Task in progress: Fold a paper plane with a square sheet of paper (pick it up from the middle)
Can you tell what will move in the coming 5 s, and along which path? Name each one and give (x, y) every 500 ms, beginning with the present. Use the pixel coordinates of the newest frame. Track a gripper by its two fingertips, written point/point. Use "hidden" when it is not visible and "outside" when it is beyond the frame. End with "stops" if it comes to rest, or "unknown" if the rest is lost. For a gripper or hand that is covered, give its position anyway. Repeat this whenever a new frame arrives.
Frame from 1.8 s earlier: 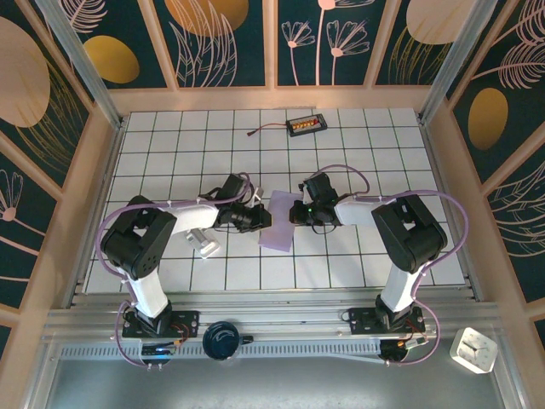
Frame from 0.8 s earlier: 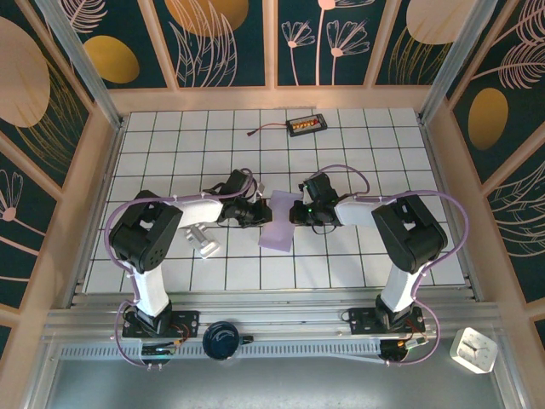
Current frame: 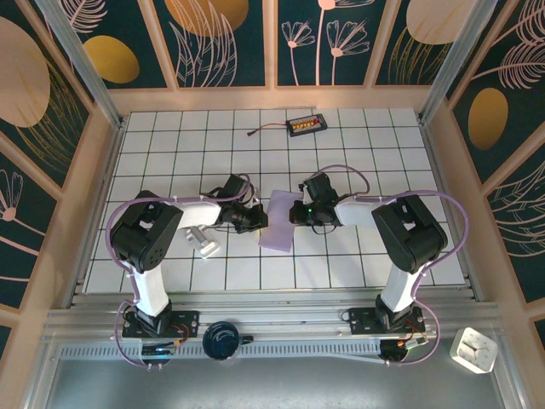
robot's right gripper: (293, 219)/(293, 219) (293, 218)/(295, 218) (278, 204)/(279, 204) (267, 214)/(267, 214) (266, 215)/(266, 215) (267, 214)/(267, 214) (267, 207)/(267, 207) (270, 199)/(270, 199) (274, 192)/(274, 192) (281, 181)/(281, 181) (280, 183)/(281, 183)

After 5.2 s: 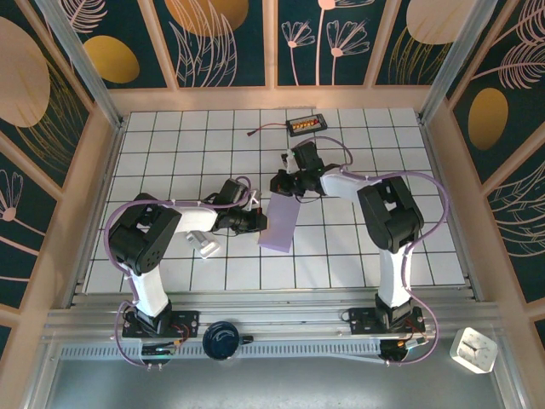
robot's left gripper: (265, 227)/(265, 227) (265, 227)/(265, 227) (266, 216)/(268, 215) (269, 213)/(269, 213) (267, 222)/(267, 222) (264, 233)/(264, 233) (262, 243)/(262, 243) (259, 254)/(260, 254) (257, 230)/(265, 228) (261, 240)/(269, 238) (271, 246)/(279, 244)
robot's right gripper: (271, 189)/(271, 189) (272, 198)/(272, 198) (272, 199)/(272, 199) (272, 199)/(272, 199) (272, 199)/(272, 199) (272, 199)/(272, 199) (272, 199)/(272, 199) (272, 199)/(272, 199) (272, 197)/(274, 197) (295, 219)/(303, 220) (304, 212)/(317, 213)

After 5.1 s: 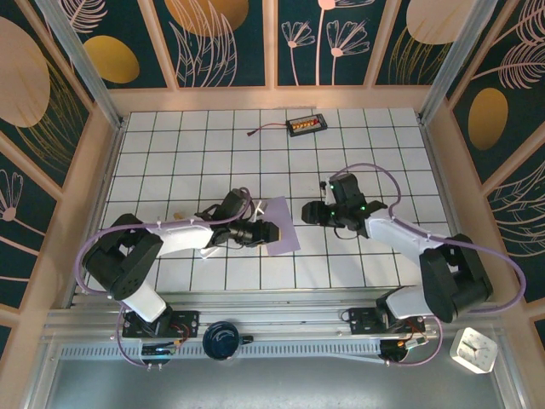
robot's left gripper: (272, 239)/(279, 237) (267, 227)/(273, 225) (268, 227)/(274, 225) (268, 227)/(274, 226) (267, 227)/(274, 226) (268, 227)/(274, 226) (268, 227)/(274, 225) (268, 227)/(275, 225) (267, 222)/(275, 221) (277, 230)/(290, 236) (282, 237)/(295, 248)
robot's right gripper: (304, 215)/(318, 216) (298, 231)/(311, 234) (292, 242)/(302, 246) (289, 242)/(298, 245) (286, 240)/(296, 244) (284, 234)/(294, 238) (286, 233)/(294, 235) (287, 223)/(290, 225) (290, 218)/(290, 218) stops

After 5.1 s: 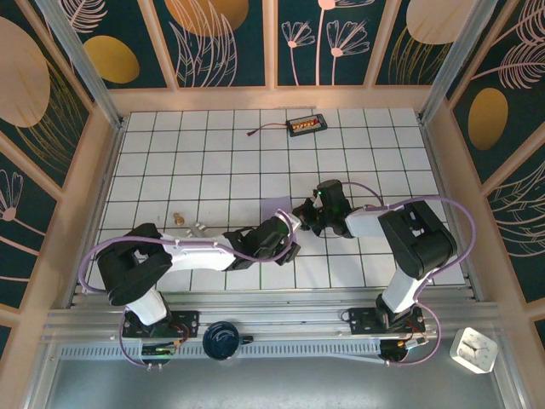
folded lavender paper: (279, 226) (279, 225) (280, 226) (283, 232) (285, 237) stops
robot's left gripper: (283, 236)/(295, 245) (289, 239)/(291, 240) (290, 241)/(290, 241) (293, 247)/(293, 247) (293, 247)/(293, 247) (287, 243)/(287, 243) (281, 239)/(281, 239) (277, 242)/(277, 242) stops
robot's right gripper: (290, 219)/(290, 219) (290, 219)/(290, 219) (289, 219)/(290, 220) (297, 209)/(301, 213) (290, 215)/(291, 216) (291, 220)/(292, 220) stops

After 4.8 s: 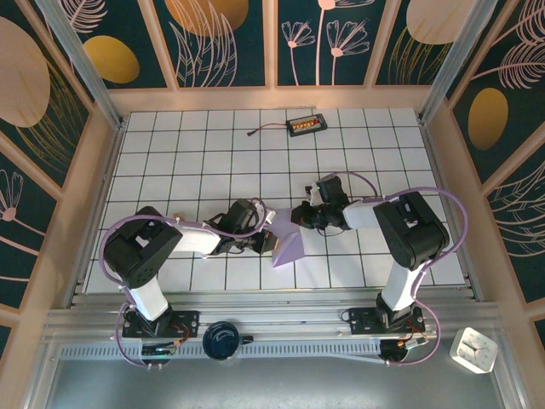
robot's right gripper: (291, 220)/(292, 221) (291, 220)/(292, 221) (291, 220)/(292, 221) (290, 220)/(292, 221) (290, 220)/(292, 220) (289, 219)/(292, 220) (289, 219)/(292, 220) (293, 214)/(297, 215) (294, 225)/(295, 226) (274, 251)/(274, 251) (274, 255)/(274, 255)

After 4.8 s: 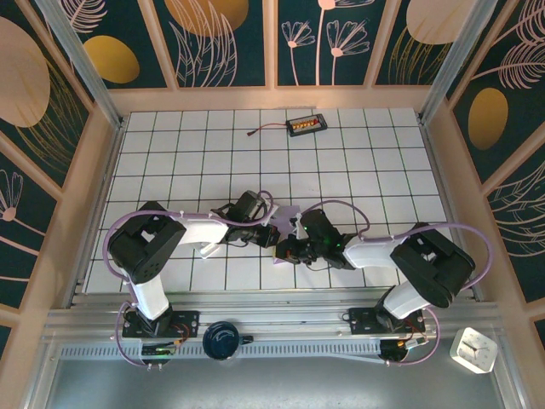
robot's right gripper: (274, 255)/(274, 255) (274, 254)/(274, 254) (275, 256)/(275, 256) (278, 250)/(278, 250) (292, 258)/(292, 258) stops

